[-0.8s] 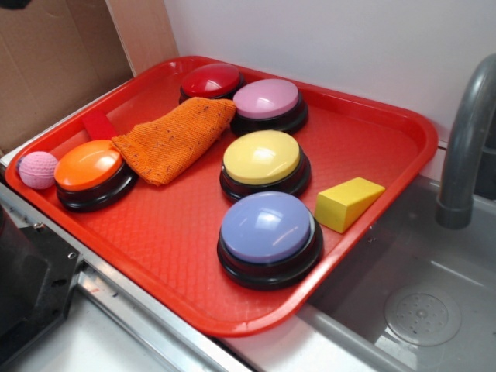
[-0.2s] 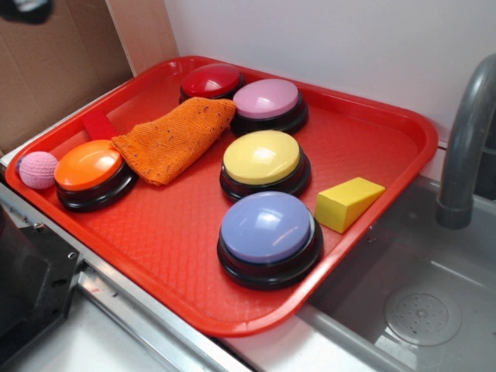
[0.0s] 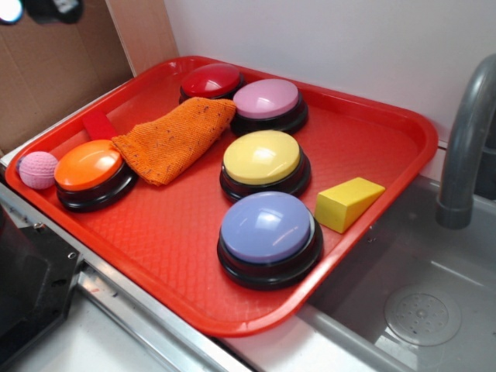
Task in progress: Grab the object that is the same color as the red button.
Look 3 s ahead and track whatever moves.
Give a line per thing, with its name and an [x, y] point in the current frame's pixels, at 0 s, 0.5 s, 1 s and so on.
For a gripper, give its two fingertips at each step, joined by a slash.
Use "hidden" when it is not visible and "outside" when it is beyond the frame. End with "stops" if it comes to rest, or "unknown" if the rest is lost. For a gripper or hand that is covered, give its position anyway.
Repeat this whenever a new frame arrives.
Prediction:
red block: [100, 128] [100, 128] [100, 128] [100, 128] [102, 128] [114, 105] [122, 91]
robot's right gripper: [25, 29]/[74, 27] [73, 83]/[130, 69] [84, 120]/[135, 101] [81, 148]/[129, 127] [87, 149]/[128, 131] [98, 138]/[134, 129] [134, 78]/[169, 79]

